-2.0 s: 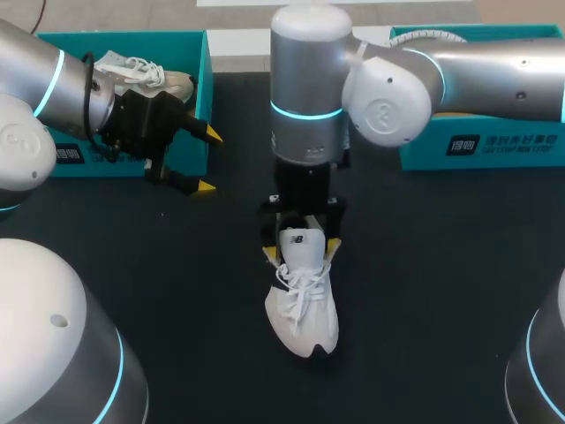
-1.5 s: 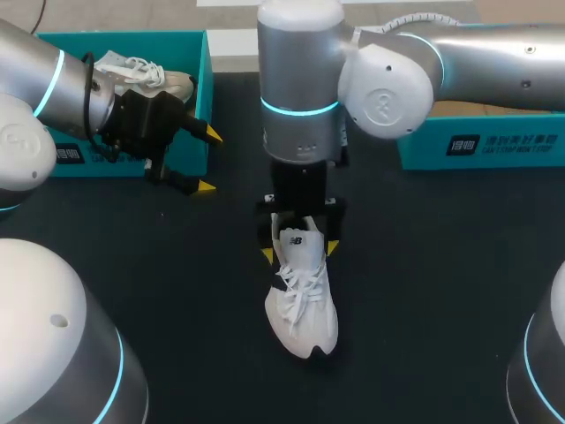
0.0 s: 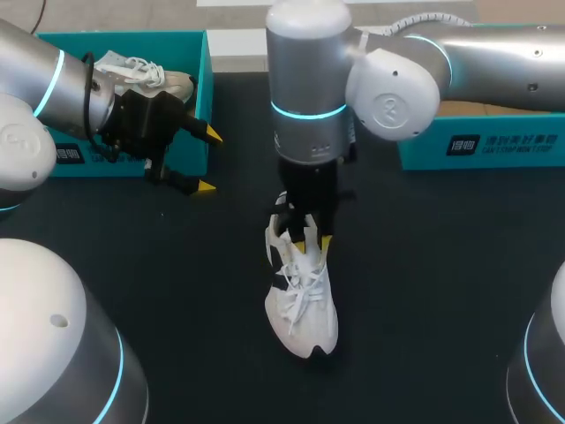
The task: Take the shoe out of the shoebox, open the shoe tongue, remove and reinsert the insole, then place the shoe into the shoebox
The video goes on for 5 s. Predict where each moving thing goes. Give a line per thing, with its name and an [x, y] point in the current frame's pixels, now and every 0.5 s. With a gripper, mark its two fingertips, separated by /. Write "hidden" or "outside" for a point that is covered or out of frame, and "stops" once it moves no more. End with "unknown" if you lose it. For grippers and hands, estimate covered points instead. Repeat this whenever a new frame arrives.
white sneaker with black patch: [301, 281] [301, 281] [301, 281] [301, 281] [301, 281] [301, 281] [300, 277] [309, 249] [344, 200] [394, 165] [438, 136]
robot's right gripper: [304, 254]/[318, 251] [295, 222]/[328, 201] [301, 219]/[324, 177] [294, 210]/[303, 166] [295, 216]/[297, 176] [293, 220]/[291, 192] [292, 216]/[292, 209] [300, 177]/[301, 170] [321, 129]/[321, 121] [343, 108]/[343, 100] [421, 61]/[420, 54]

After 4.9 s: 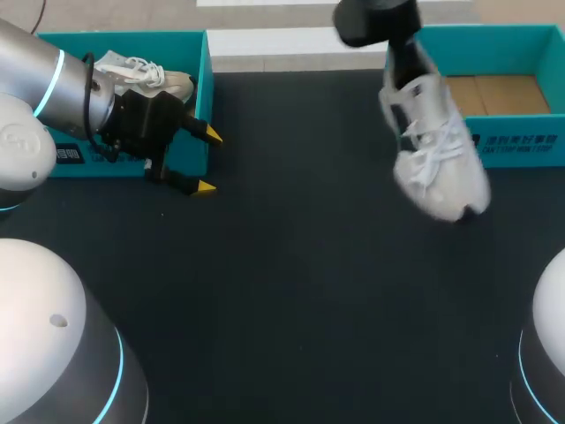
white sneaker with black patch: [434, 137] [452, 130] [505, 95] [531, 87] [558, 79] [562, 72] [556, 77] [546, 76] [524, 52] [516, 53] [511, 60]
robot's right gripper: [411, 66]/[410, 59] [430, 60]/[429, 53] [480, 38]/[479, 32] [525, 26]/[524, 20] [553, 30]/[553, 24] outside outside outside outside outside outside

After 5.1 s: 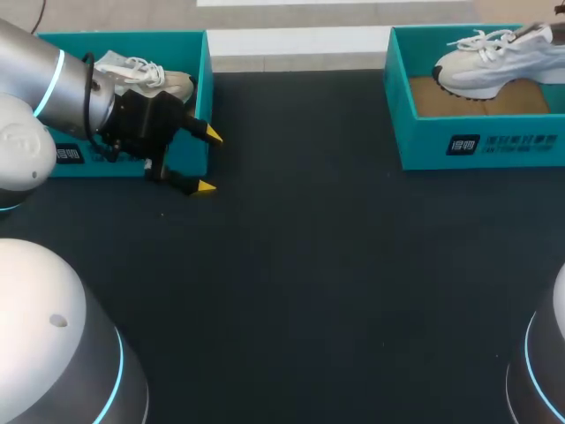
white sneaker with black patch: [510, 61] [507, 68] [502, 83] [501, 95] [499, 107] [497, 115] stops
robot's left gripper: [218, 148]/[213, 190] [218, 148]/[213, 190] [218, 148]/[213, 190] [218, 148]/[213, 190] [218, 148]/[213, 190] [218, 148]/[213, 190] [218, 148]/[213, 190] [218, 148]/[213, 190] [218, 148]/[213, 190] [218, 148]/[213, 190] [198, 116]/[200, 156]
robot's right gripper: outside outside outside outside outside [561, 121]/outside [558, 129]/outside [547, 126]/outside [542, 102]/outside [546, 87]/outside [547, 89]/outside

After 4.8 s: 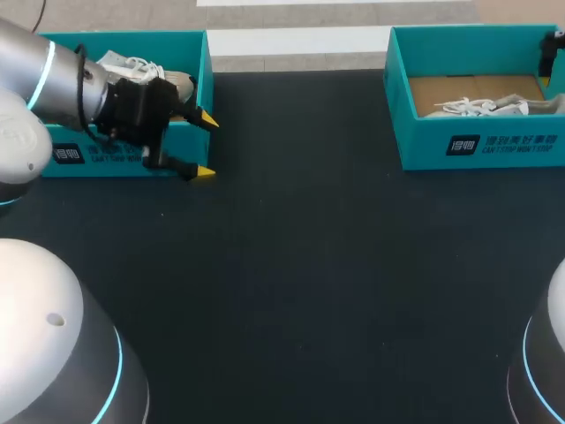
robot's left gripper: [215, 135]/[212, 177] [162, 84]/[174, 121] [125, 79]/[146, 111] [135, 56]/[137, 95] [140, 53]/[120, 91] [135, 58]/[99, 86] [115, 54]/[73, 68] [115, 57]/[73, 59] [101, 51]/[59, 46] [75, 51]/[35, 46] [77, 62]/[44, 61]

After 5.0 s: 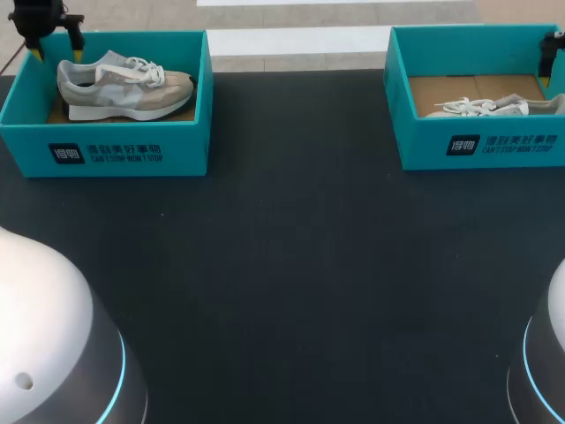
beige and white sneaker: [124, 89] [124, 89] [124, 89] [122, 85] [108, 62] [95, 40] [82, 18] [77, 5] [81, 8] [88, 23] [126, 61]
robot's left gripper: [77, 62]/[44, 61] [74, 73]/[53, 72] [72, 83]/[52, 83] [74, 94]/[56, 93] [66, 95]/[59, 95] [40, 62]/[33, 61] [8, 17]/outside [3, 11]/outside [7, 19]/outside [1, 37]/outside [45, 76]/[35, 75]

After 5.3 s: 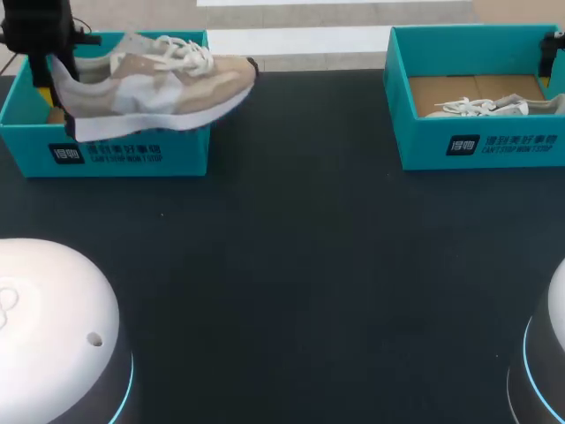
beige and white sneaker: [151, 89] [170, 115] [179, 126] [246, 154] [298, 171] [307, 196] [315, 221] [324, 246] [321, 258] [321, 268] [321, 269]
robot's left gripper: [68, 108]/[57, 108] [81, 129]/[70, 129] [88, 139]/[77, 139] [150, 167]/[139, 167] [201, 187]/[190, 188] [203, 186]/[192, 187] [219, 215]/[209, 215] [237, 246]/[227, 245] [239, 259]/[230, 259] [241, 268]/[232, 267] [250, 272]/[226, 270]

